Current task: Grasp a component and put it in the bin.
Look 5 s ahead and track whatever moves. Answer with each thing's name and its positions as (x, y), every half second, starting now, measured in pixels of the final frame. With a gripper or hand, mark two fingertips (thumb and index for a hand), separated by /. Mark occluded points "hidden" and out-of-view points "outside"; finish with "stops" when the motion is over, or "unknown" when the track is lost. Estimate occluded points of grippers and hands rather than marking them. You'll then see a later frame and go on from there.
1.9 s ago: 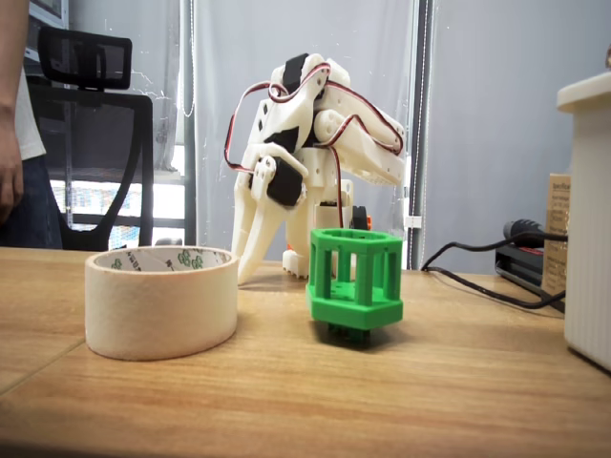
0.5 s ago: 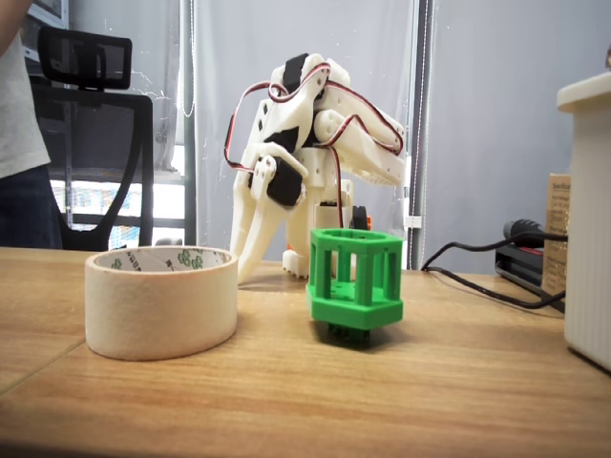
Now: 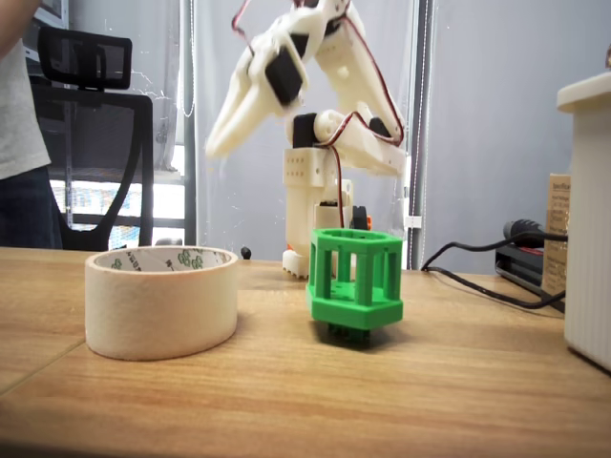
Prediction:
white robot gripper: (206, 152)/(211, 156) (216, 168)/(221, 170) (248, 171)/(275, 174) (267, 193)/(303, 196) (286, 214)/(330, 218) (302, 230)/(353, 234) (307, 218)/(355, 223) (308, 206)/(354, 211) (293, 220)/(334, 227) (285, 246)/(329, 251) (281, 264)/(325, 268)

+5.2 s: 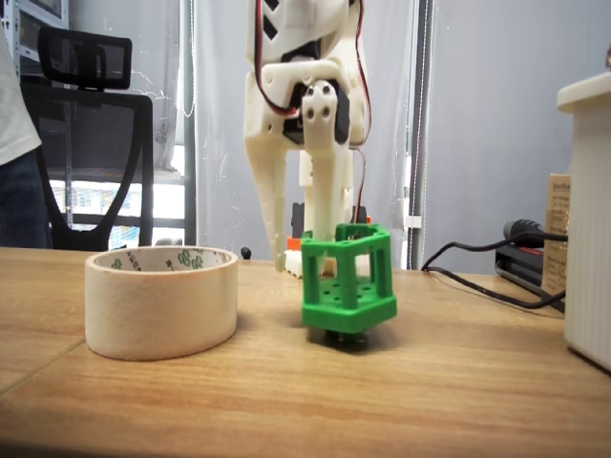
green hexagonal plastic component: (348, 283) (327, 281) (277, 199) (239, 139) (180, 157) (168, 189) (167, 193) (159, 204) (156, 217) (159, 235) (162, 249)
white robot gripper: (280, 270)/(323, 274) (280, 269)/(296, 267) (270, 140)/(285, 151) (233, 82)/(245, 91) (176, 113)/(182, 120) (166, 152)/(171, 160) (168, 153)/(175, 159) (162, 157)/(171, 161) (157, 175)/(165, 178) (158, 180)/(174, 182) (160, 163)/(184, 162)

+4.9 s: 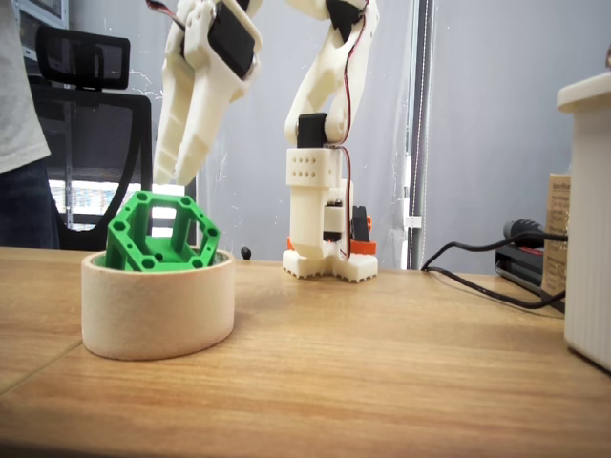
white robot gripper: (159, 184)/(181, 185) (162, 77)/(192, 69) outside outside outside (179, 236)/(184, 239) (182, 240)/(188, 244) (186, 244)/(192, 248) (197, 253)/(202, 257) (219, 269)/(224, 273) (227, 275)/(233, 280)

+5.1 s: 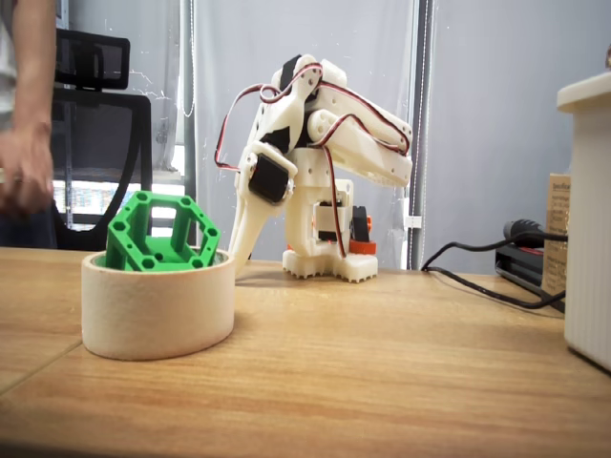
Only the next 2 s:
human hand: (0, 186)/(7, 212) (0, 200)/(27, 247) (0, 218)/(8, 241) stops

